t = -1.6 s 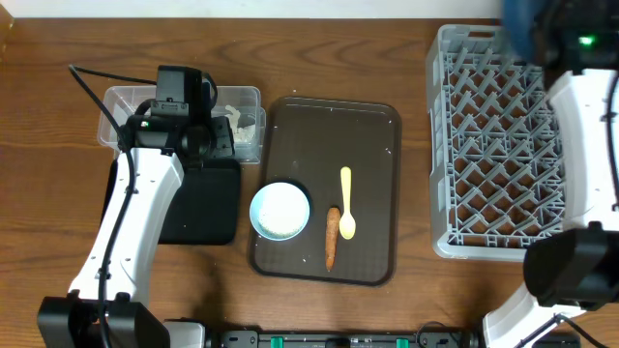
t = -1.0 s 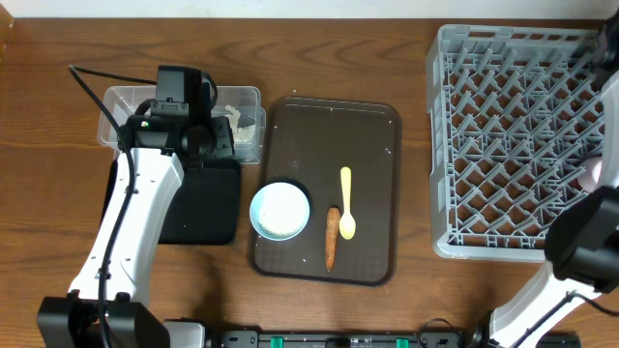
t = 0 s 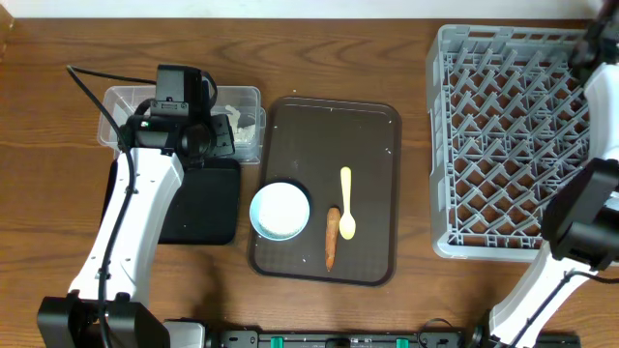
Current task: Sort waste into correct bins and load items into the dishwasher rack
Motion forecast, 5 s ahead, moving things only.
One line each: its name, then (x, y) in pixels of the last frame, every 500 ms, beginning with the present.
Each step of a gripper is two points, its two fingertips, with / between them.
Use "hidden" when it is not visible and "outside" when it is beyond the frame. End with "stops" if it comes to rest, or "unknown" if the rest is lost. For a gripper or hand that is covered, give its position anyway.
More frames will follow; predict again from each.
yellow plastic spoon: (346, 203) (346, 203) (346, 203) (346, 203) (346, 203) (346, 203) (346, 203) (348, 205) (354, 204) (359, 191) (417, 165)
robot's right gripper: outside (617, 67)/outside (565, 34)/outside (426, 81)/(464, 61) (349, 163)/(377, 145) (338, 198)/(366, 186) (344, 204)/(371, 197) (346, 210)/(366, 204) (356, 208)/(360, 207) (360, 201)/(361, 201) (412, 147)/(413, 147)

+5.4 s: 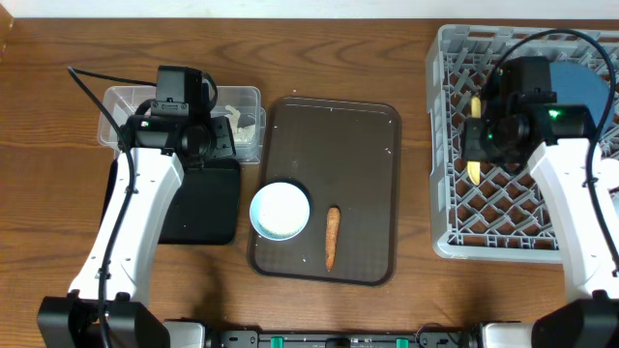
yellow plastic spoon: (475, 141) (459, 161) (455, 181) stops
small light blue bowl: (280, 211) (280, 211) (280, 211) (280, 211) (280, 211) (280, 211) (280, 211) (279, 205) (278, 199) (278, 192) (239, 177)
white rice: (280, 213) (280, 213) (280, 213) (280, 213) (280, 213) (280, 213) (280, 213) (280, 208) (279, 202) (278, 196) (237, 179)
robot's left gripper: (207, 142)/(230, 139) (207, 142)/(230, 139) (205, 142)/(232, 138) (244, 147)/(272, 147) (288, 178)/(313, 183) (295, 194)/(319, 196) (300, 202)/(323, 204) (308, 202)/(317, 203) (309, 201)/(311, 201) (305, 192)/(306, 192) (263, 160)/(264, 159)
robot's right gripper: (474, 147)/(475, 147) (460, 166)/(460, 166) (449, 167)/(468, 168) (447, 130)/(473, 131) stops

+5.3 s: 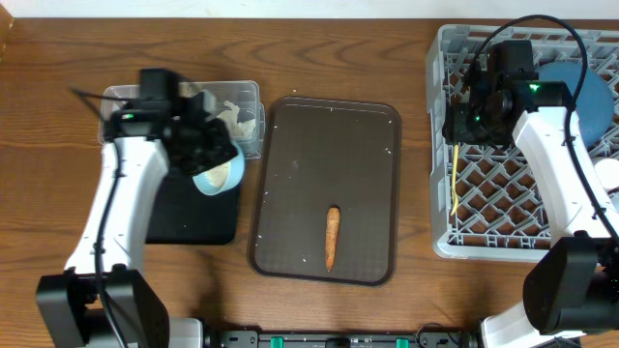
small light blue bowl: (217, 168) (196, 167) (188, 164) (188, 161) (188, 163) (187, 162) (187, 161) (195, 159) (235, 154) (292, 122) (323, 134)
white rice: (213, 169) (187, 177) (180, 192) (181, 200) (182, 201) (182, 201) (182, 200) (182, 200) (183, 200) (180, 195) (181, 194)
robot's left gripper: (234, 151)/(234, 150) (196, 153)/(196, 153) (181, 154)/(181, 153) (180, 151)/(179, 151) (180, 153)/(180, 153) (180, 152)/(179, 151) (177, 150)/(177, 150) (184, 149)/(184, 148) (245, 145)/(245, 144) (311, 120)/(312, 120) (344, 142)/(345, 142)

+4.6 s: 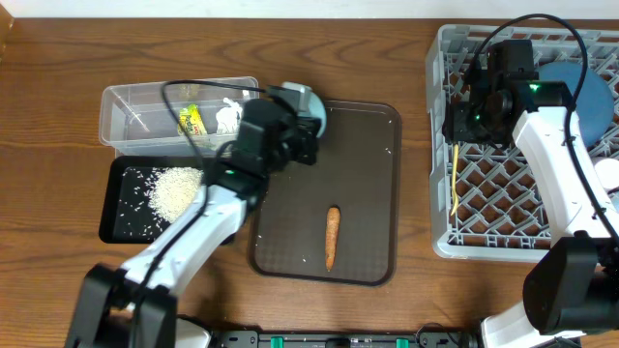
small light blue bowl: (304, 115) (328, 139) (342, 137) (353, 135) (354, 137) (354, 139) (460, 90) (562, 45) (553, 72) (531, 81) (523, 86)
robot's left gripper: (321, 120)/(322, 121) (346, 144)/(349, 145) (313, 139)/(333, 144) (258, 156)/(281, 156) stops
robot's right gripper: (444, 129)/(473, 130) (445, 130)/(473, 130) (428, 114)/(458, 114) (377, 110)/(405, 104) (367, 138)/(383, 137) (377, 136)/(377, 136) (420, 83)/(420, 83) (585, 44)/(585, 44) (570, 74)/(570, 74) (547, 78)/(547, 78) (531, 88)/(535, 87)

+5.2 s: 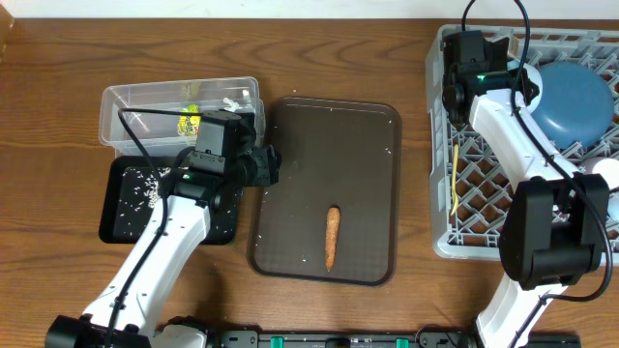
small light blue bowl: (521, 88) (520, 89) (543, 85) (527, 94) (516, 102) hidden hidden hidden hidden hidden hidden
robot's left gripper: (257, 156)/(280, 157) (257, 156)/(280, 157) (257, 156)/(280, 157) (257, 156)/(281, 157) (257, 156)/(281, 157) (257, 156)/(281, 157) (263, 168)/(286, 171) (298, 210)/(324, 225) (305, 236)/(335, 260) (312, 226)/(342, 251) (314, 216)/(344, 241)
robot's right gripper: (531, 92)/(535, 91) (540, 86)/(540, 86) (559, 82)/(559, 82) (541, 92)/(541, 92) (507, 118)/(534, 108) (460, 102)/(508, 95) (380, 109)/(419, 97) (385, 107)/(425, 97) stops

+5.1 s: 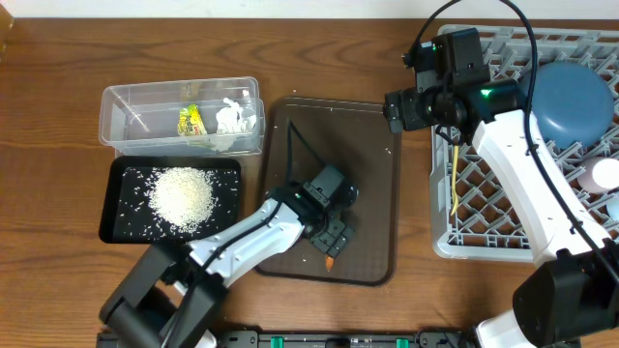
white rice: (181, 196) (181, 196) (181, 196) (181, 196) (181, 196) (181, 196) (181, 196) (182, 196) (183, 196) (183, 188) (183, 179)
orange carrot: (332, 237) (323, 230) (311, 218) (250, 185) (179, 180) (161, 189) (156, 196) (157, 197) (158, 198) (159, 189) (159, 181)
black plastic bin: (170, 200) (170, 200) (170, 200) (170, 200) (170, 200) (170, 200) (170, 200) (170, 200) (170, 200) (171, 190) (171, 181)
robot's left gripper: (312, 217)/(342, 242) (314, 222)/(328, 234) (309, 218)/(314, 222) (259, 173)/(265, 175) (177, 174)/(183, 171) (152, 201)/(157, 196) (147, 206)/(163, 189) (148, 237)/(159, 220) (164, 264)/(171, 247) (171, 253)/(176, 237) (173, 246)/(178, 230)
robot's right gripper: (385, 110)/(426, 101) (385, 111)/(426, 101) (383, 112)/(429, 102) (397, 107)/(445, 98) (408, 103)/(457, 98) stops

